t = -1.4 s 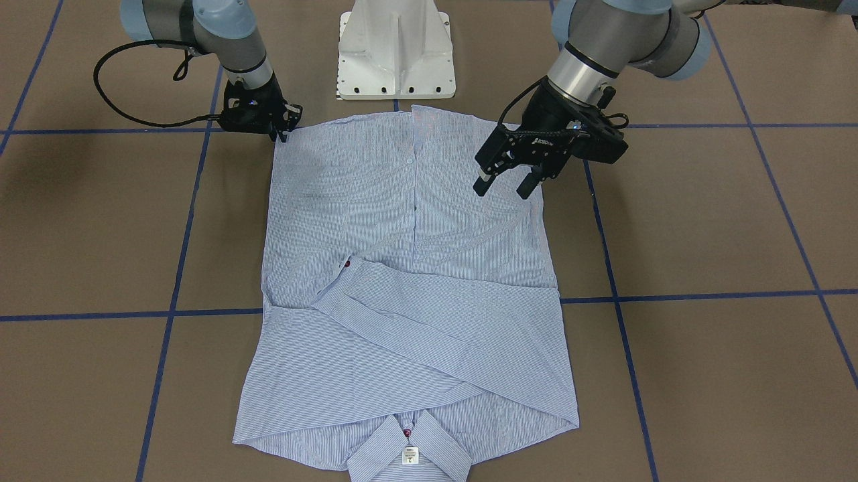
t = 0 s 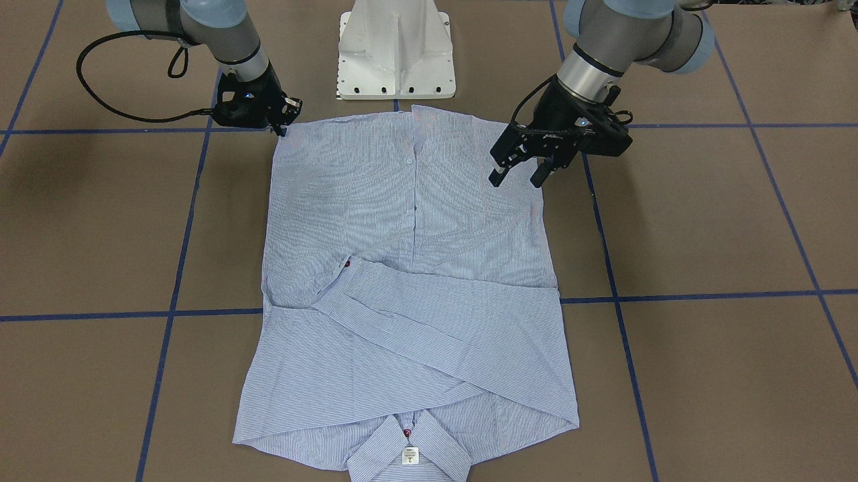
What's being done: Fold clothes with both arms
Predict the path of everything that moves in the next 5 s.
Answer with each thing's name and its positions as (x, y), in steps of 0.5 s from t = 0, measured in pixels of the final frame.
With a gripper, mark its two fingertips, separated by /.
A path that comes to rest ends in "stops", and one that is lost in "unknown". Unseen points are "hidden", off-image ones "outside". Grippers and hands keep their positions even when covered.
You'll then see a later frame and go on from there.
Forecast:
robot's left gripper: (533, 180)/(495, 180) (542, 163)/(506, 165) (553, 149)/(521, 152) (546, 140)/(519, 144) (543, 134)/(517, 138) (538, 133)/(513, 137) (540, 133)/(517, 138) (537, 134)/(517, 137) (533, 135)/(520, 137) (533, 135)/(521, 137) (526, 135)/(524, 135)

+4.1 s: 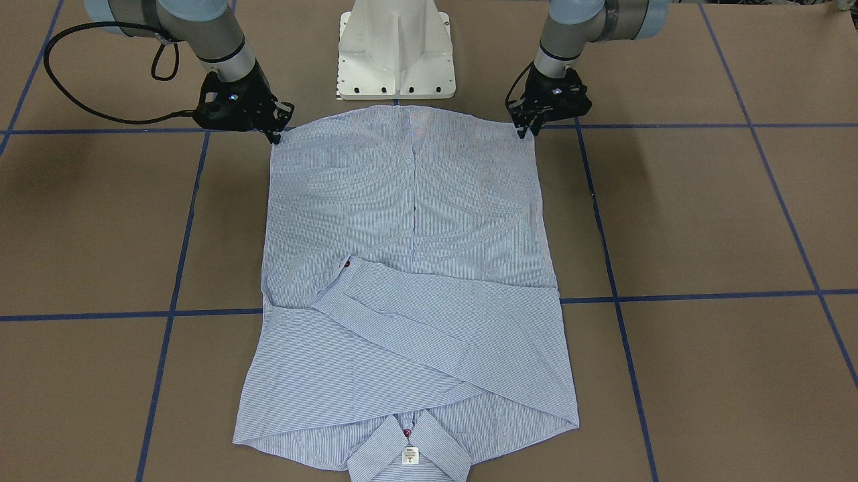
light blue striped shirt: (409, 296) (409, 296) (409, 296) (409, 296) (407, 284) (406, 271) (404, 258) (403, 246) (401, 234) (401, 243) (401, 263)
robot's left gripper: (533, 135)/(520, 137) (533, 135)/(521, 137) (525, 134)/(525, 135) (522, 130)/(521, 130) (524, 122)/(524, 122) (523, 112)/(523, 112) (518, 89)/(518, 89) (508, 49)/(508, 49) (499, 68)/(499, 68) (518, 125)/(517, 125) (521, 176)/(521, 176)
robot's right gripper: (276, 142)/(276, 142) (276, 143)/(276, 142) (275, 143)/(275, 143) (275, 143)/(274, 143) (278, 134)/(277, 134) (277, 120)/(277, 120) (274, 81)/(274, 81) (266, 44)/(265, 44) (274, 82)/(273, 82) (267, 142)/(266, 142) (269, 208)/(269, 208)

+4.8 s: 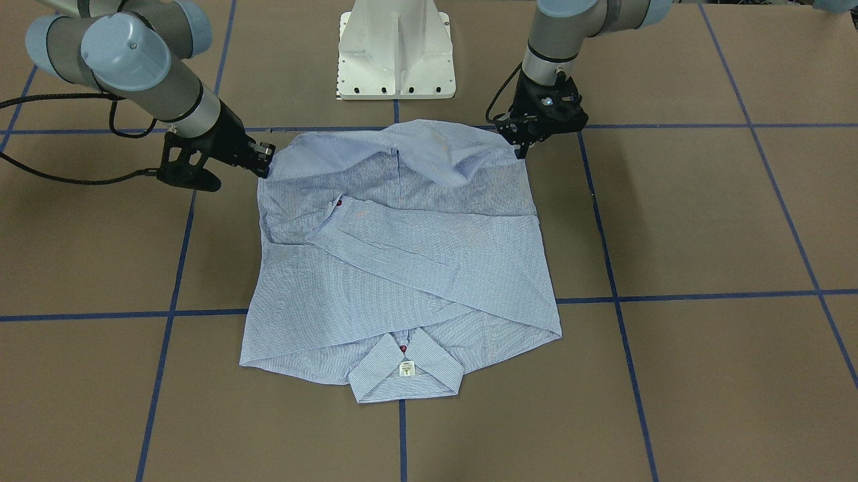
light blue striped shirt: (401, 257) (402, 270) (403, 283) (401, 287) stops
robot's left gripper: (520, 155)/(519, 155) (534, 190)/(534, 190) (546, 232)/(546, 232) (554, 277)/(553, 277) (560, 302)/(560, 302) (562, 314)/(562, 314) (561, 314)/(560, 315) (583, 310)/(544, 313) (586, 294)/(537, 294) (585, 288)/(536, 288) (584, 286)/(535, 285)
robot's right gripper: (265, 174)/(265, 174) (266, 240)/(266, 240) (260, 289)/(259, 288) (249, 329)/(248, 329) (242, 345)/(242, 345) (242, 345)/(242, 345) (247, 347)/(238, 344) (259, 351)/(219, 336) (274, 299)/(227, 287) (270, 244)/(226, 236) (280, 239)/(238, 233)

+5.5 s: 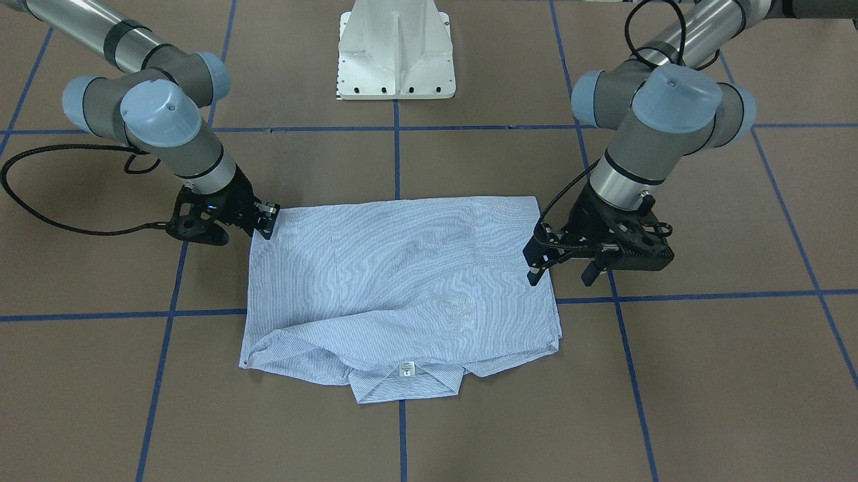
light blue striped shirt: (399, 291) (379, 273) (359, 255) (347, 227) (336, 200) (330, 186) stops
robot's left gripper: (582, 283)/(532, 282) (582, 283)/(532, 282) (582, 282)/(532, 281) (581, 281)/(531, 279) (581, 278)/(531, 276) (559, 249)/(512, 243) (493, 177)/(452, 174) (487, 163)/(454, 173) (487, 160)/(455, 172) (487, 164)/(458, 176) (488, 167)/(460, 179)
robot's right gripper: (270, 236)/(253, 234) (260, 229)/(260, 229) (236, 150)/(236, 150) (243, 81)/(242, 81) (255, 45)/(250, 45) (275, 78)/(240, 78) (268, 111)/(227, 113) (275, 126)/(232, 131) (274, 131)/(231, 134) stops

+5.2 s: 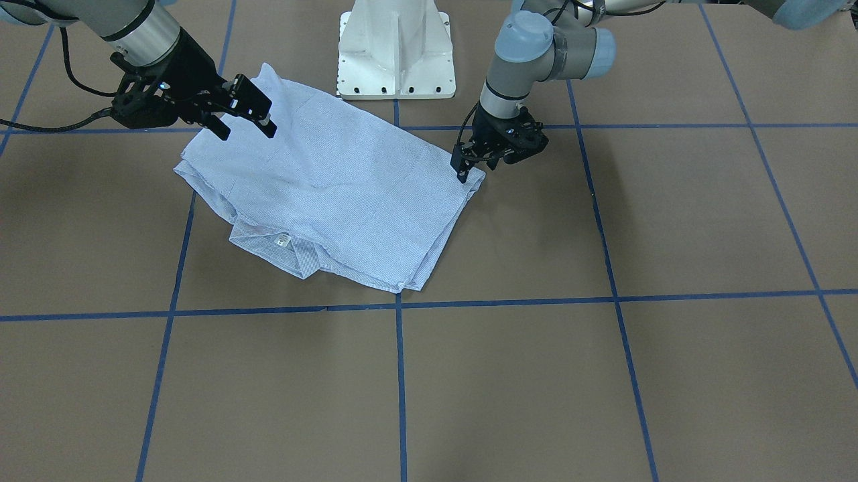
light blue striped shirt: (330, 186) (330, 186) (330, 186) (330, 186) (330, 186) (341, 199) (355, 215) (368, 231) (375, 249) (381, 266) (385, 276)
robot's left gripper: (489, 169)/(462, 181) (486, 171)/(462, 181) (481, 172)/(461, 180) (480, 174)/(465, 180) (473, 176)/(470, 177) (475, 182)/(475, 182) (499, 232)/(499, 232) (493, 297)/(493, 297) (486, 355)/(486, 355) (479, 383)/(479, 383) (481, 387)/(480, 387)
robot's right gripper: (273, 135)/(230, 137) (272, 136)/(229, 138) (271, 138)/(228, 140) (271, 141)/(228, 142) (270, 143)/(227, 144) (268, 144)/(226, 144) (265, 146)/(222, 146) (261, 148)/(219, 148) stops

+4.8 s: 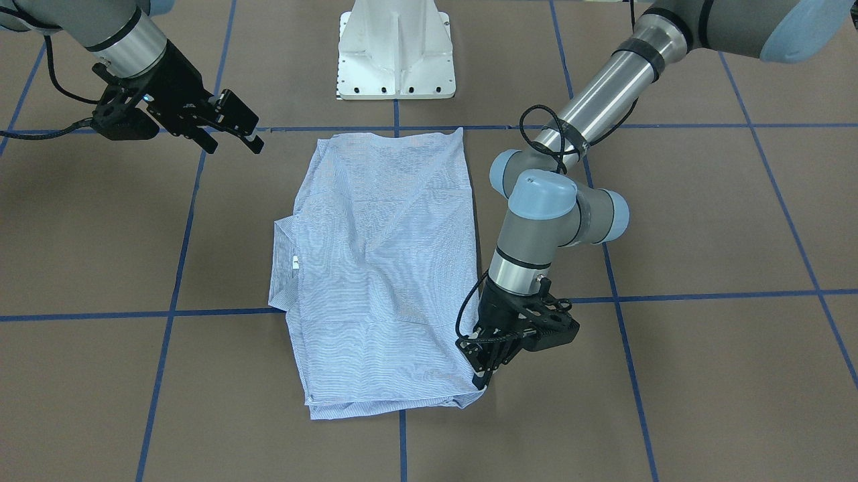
robot's left gripper: (480, 386)/(479, 387) (500, 380)/(478, 386) (527, 340)/(484, 344) (524, 315)/(481, 315) (539, 244)/(502, 243) (502, 167)/(470, 166) (477, 148)/(447, 147) (462, 150)/(434, 150) stops
robot's right gripper: (259, 151)/(217, 151) (268, 165)/(224, 165) (306, 195)/(261, 195) (341, 215)/(295, 216) (336, 186)/(291, 188) (313, 158)/(269, 160) (318, 151)/(274, 155) stops

